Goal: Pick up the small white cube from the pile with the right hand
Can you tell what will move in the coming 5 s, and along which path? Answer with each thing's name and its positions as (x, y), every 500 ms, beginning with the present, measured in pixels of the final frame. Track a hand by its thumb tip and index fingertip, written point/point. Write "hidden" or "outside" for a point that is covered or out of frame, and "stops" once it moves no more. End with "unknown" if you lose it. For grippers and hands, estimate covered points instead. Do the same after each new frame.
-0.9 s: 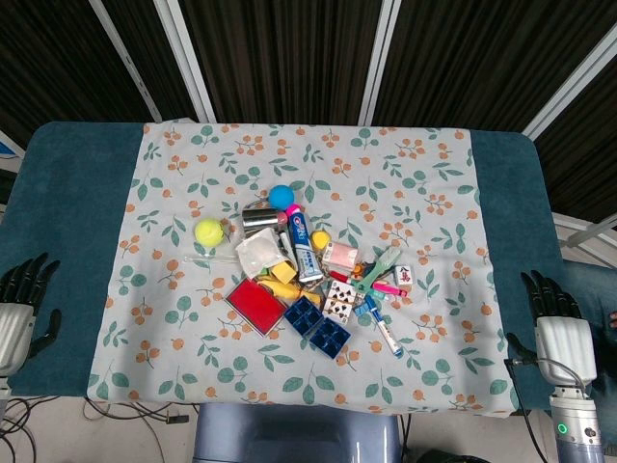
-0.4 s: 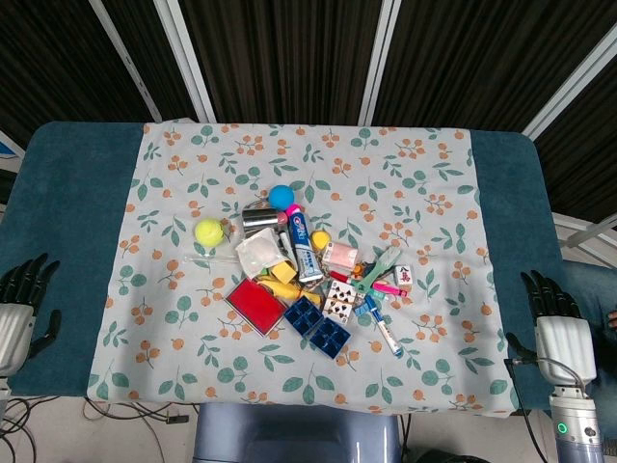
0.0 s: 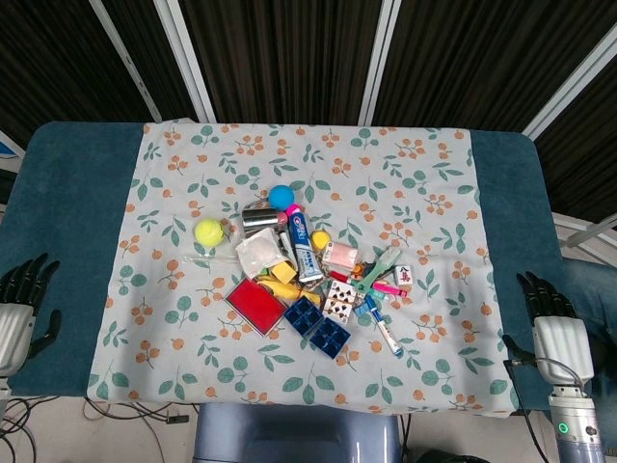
white mahjong tile: (403, 276) (403, 276) (403, 276) (403, 276) (403, 276) (403, 276) (403, 276) (403, 274) (401, 272) (404, 264) (420, 241)
left robot hand: (56, 311)/(58, 261) (57, 312)/(59, 262) (52, 311)/(52, 260) (50, 310)/(50, 260) (49, 310)/(49, 259) stops
right robot hand: (504, 336)/(518, 275) (466, 333)/(469, 275) (418, 305)/(414, 255) (413, 289)/(403, 243) (420, 287)/(411, 242) (415, 290)/(406, 248) (407, 287)/(399, 251) (404, 286)/(399, 254) (402, 283)/(400, 259) (405, 276)/(403, 251) (421, 255)/(422, 227)

